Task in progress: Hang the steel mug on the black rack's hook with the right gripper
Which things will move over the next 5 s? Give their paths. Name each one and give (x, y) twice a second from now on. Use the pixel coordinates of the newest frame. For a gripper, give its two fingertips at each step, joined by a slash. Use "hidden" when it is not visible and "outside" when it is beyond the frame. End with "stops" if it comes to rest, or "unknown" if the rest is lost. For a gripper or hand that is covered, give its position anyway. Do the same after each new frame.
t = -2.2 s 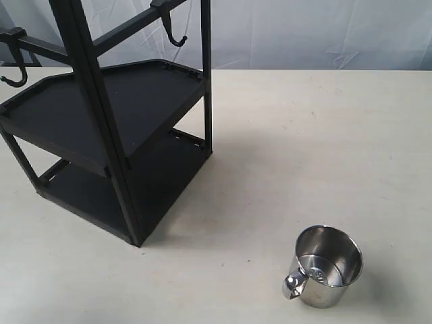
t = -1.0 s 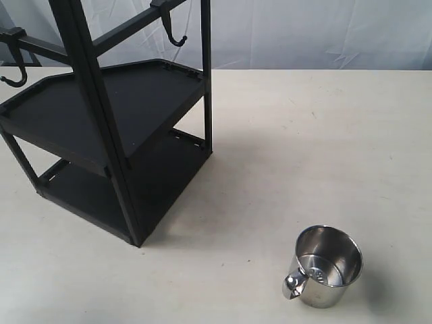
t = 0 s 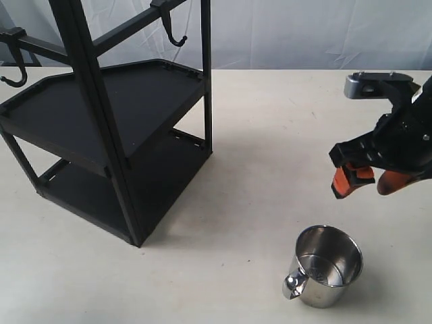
steel mug: (325, 267) (325, 267) (325, 267) (306, 259) (226, 233) (129, 213) (159, 180) (270, 78) (280, 13) (235, 28) (228, 41)
robot's right gripper: (338, 192)/(383, 187) (330, 244)/(375, 234) (328, 250)/(371, 241) (342, 250)/(344, 250) (249, 234)/(251, 235) (141, 221)/(143, 223) (201, 201)/(203, 203) (321, 64)/(323, 66) (266, 19)/(269, 20) (269, 30)/(272, 30) (261, 49)/(263, 49)

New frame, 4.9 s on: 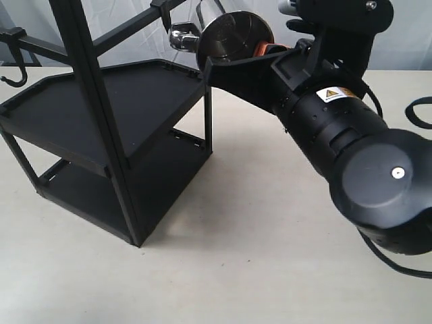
steel mug: (228, 39) (226, 48) (223, 50) (222, 51) (220, 53) (220, 55) (214, 66) (198, 91) stops
robot's right gripper: (261, 48)/(263, 48) (259, 62)/(261, 62) (252, 69)/(255, 69) (252, 69)/(254, 70) (249, 73)/(251, 73) (247, 76)/(249, 76) (228, 92)/(244, 94) (220, 102)/(243, 104) (283, 63)/(284, 63) (343, 37)/(344, 37) outside

